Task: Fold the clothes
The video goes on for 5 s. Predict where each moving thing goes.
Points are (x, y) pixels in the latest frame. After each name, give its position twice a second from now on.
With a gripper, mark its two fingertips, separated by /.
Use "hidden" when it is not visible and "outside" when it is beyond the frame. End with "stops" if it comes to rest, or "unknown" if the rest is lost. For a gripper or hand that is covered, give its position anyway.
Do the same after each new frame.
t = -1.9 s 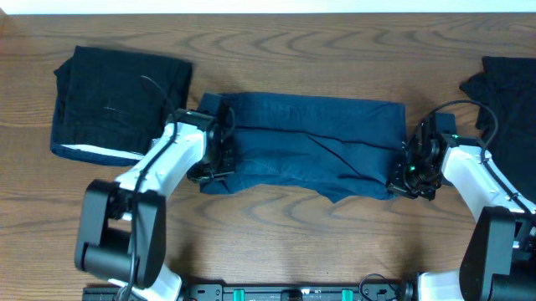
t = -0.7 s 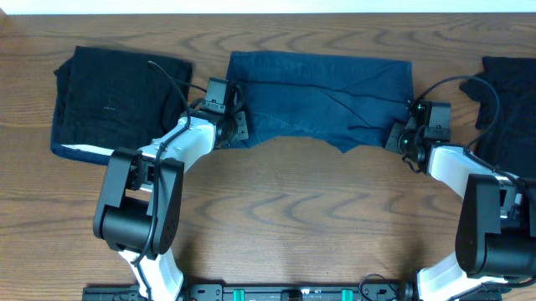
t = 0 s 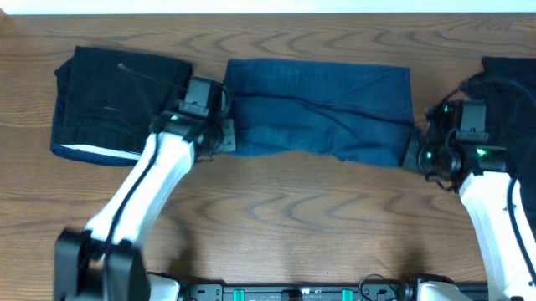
blue shorts: (320, 110) (308, 144) (301, 164) stops
robot's left gripper: (224, 139)/(225, 139) (211, 184)/(213, 184) (204, 219)/(209, 218) (189, 210)/(222, 205) (200, 189)/(220, 186) (199, 197)/(225, 193) (207, 195)/(221, 193) stops
robot's right gripper: (406, 154)/(406, 154) (399, 202)/(399, 202) (393, 228)/(393, 228) (381, 205)/(412, 223) (393, 196)/(405, 201) (385, 209)/(404, 219) (379, 221)/(394, 230) (381, 219)/(400, 230) (385, 223)/(405, 235) (383, 225)/(391, 231) (384, 230)/(385, 231)

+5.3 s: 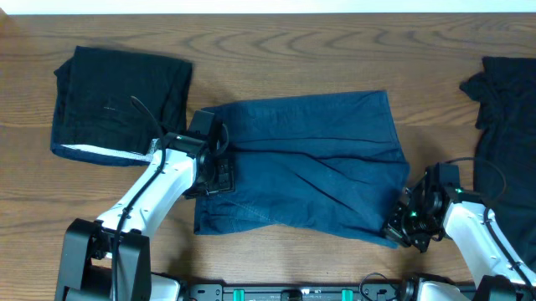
robot's left gripper: (205, 190)/(230, 187) (196, 193)/(223, 188) (204, 204)/(224, 200) (201, 201)/(223, 195) (213, 205)/(220, 203) (215, 209)/(215, 209) (207, 228)/(208, 228) (203, 227)/(204, 226) (194, 207)/(212, 200) (210, 148)/(210, 147) (212, 141)/(213, 141)
robot's right gripper: (382, 233)/(383, 234) (381, 240)/(382, 240) (381, 239)/(382, 240) (381, 239)/(382, 240) (381, 239)/(382, 240) (381, 238)/(382, 239) (380, 238)/(383, 240) (390, 229)/(392, 231) (396, 178)/(397, 178) (369, 157)/(369, 157) (370, 125)/(370, 125)

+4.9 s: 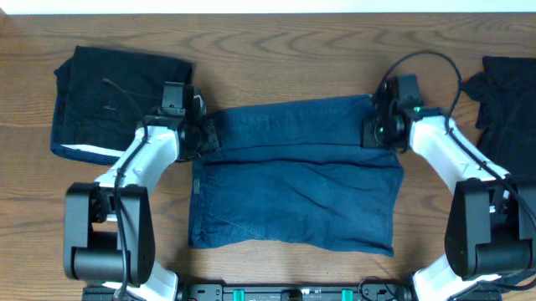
blue shorts: (296, 175) (296, 175) (296, 171) (299, 155) (302, 138) (303, 131) (303, 131) (303, 131) (303, 131) (302, 132) (299, 135)
robot's left gripper: (214, 142)/(214, 142) (210, 127)/(211, 127) (210, 137)/(211, 137) (217, 105)/(217, 105) (221, 87)/(222, 87) (188, 90)/(205, 87) (174, 146)/(212, 140) (179, 145)/(216, 139) (181, 144)/(217, 137) (194, 154)/(222, 149) (210, 166)/(217, 165)
robot's right gripper: (368, 138)/(368, 138) (369, 107)/(369, 107) (364, 122)/(364, 122) (364, 94)/(364, 94) (382, 74)/(388, 74) (395, 79)/(418, 84) (377, 142)/(403, 149) (370, 191)/(389, 198) (377, 193)/(379, 194) stops

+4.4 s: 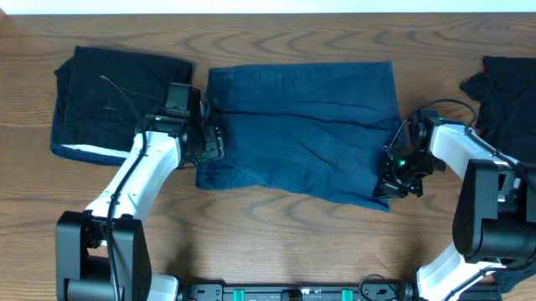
blue shorts: (303, 131) (299, 134) (296, 137) (291, 143) stops
robot's left gripper: (192, 154)/(220, 149) (205, 166)/(222, 162) (204, 182)/(207, 182) (202, 202)/(205, 201) (210, 205)/(213, 204) (223, 209)/(227, 209) (224, 207)/(228, 206) (225, 206)/(228, 205) (222, 207)/(224, 206) stops
robot's right gripper: (376, 196)/(377, 196) (376, 196)/(377, 196) (377, 196)/(378, 197) (381, 182)/(388, 184) (364, 152)/(374, 153) (375, 172)/(383, 174) (391, 180)/(411, 190) (386, 198)/(400, 206) (412, 211)/(412, 211) (400, 188)/(417, 202) (390, 186)/(406, 200)

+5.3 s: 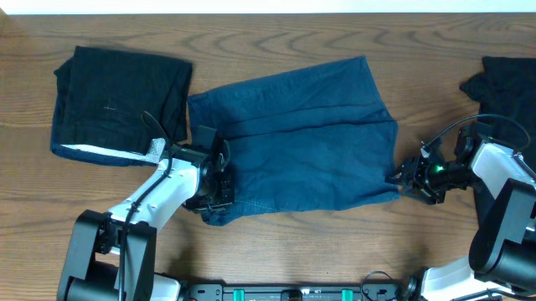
blue shorts: (294, 143) (294, 143) (294, 143) (305, 147) (314, 150) (314, 159) (311, 171) (311, 171) (312, 164) (313, 157) (316, 140)
robot's left gripper: (222, 206)/(224, 206) (222, 206)/(224, 206) (221, 206)/(223, 206) (222, 206)/(223, 206) (231, 209)/(232, 209) (231, 227)/(232, 227) (209, 258)/(226, 254) (225, 170)/(232, 169) (219, 158)/(221, 158) (227, 148)/(228, 148) (242, 103)/(243, 103)
robot's right gripper: (388, 180)/(402, 192) (381, 170)/(390, 180) (378, 188)/(387, 197) (393, 203)/(393, 203) (418, 214)/(418, 214) (420, 211)/(420, 211) (427, 196)/(440, 209) (409, 148)/(418, 152) (372, 130)/(372, 130) (367, 134)/(367, 134) (382, 107)/(382, 107)

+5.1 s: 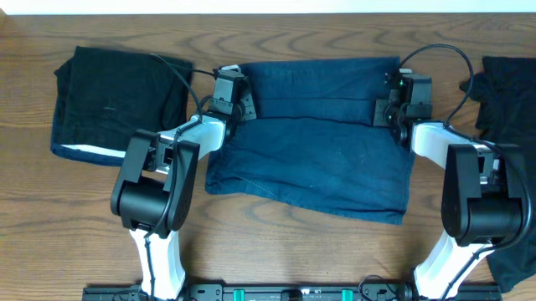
blue shorts: (317, 135) (317, 135) (317, 135) (316, 135) (315, 135) (311, 140) (307, 146) stops
robot's left gripper: (243, 100)/(243, 100) (225, 83)/(236, 83) (218, 119)/(238, 117) (220, 123)/(239, 120) (226, 134)/(243, 131) (232, 146)/(233, 146) (224, 178)/(225, 178) (215, 178)/(228, 174) (209, 155)/(232, 149) (218, 153)/(222, 152) (208, 155)/(226, 151)
robot's right gripper: (383, 102)/(383, 102) (393, 88)/(417, 89) (422, 130)/(459, 142) (418, 137)/(454, 148) (418, 137)/(454, 148) (418, 136)/(454, 148) (418, 136)/(454, 148) (409, 136)/(444, 148) stops

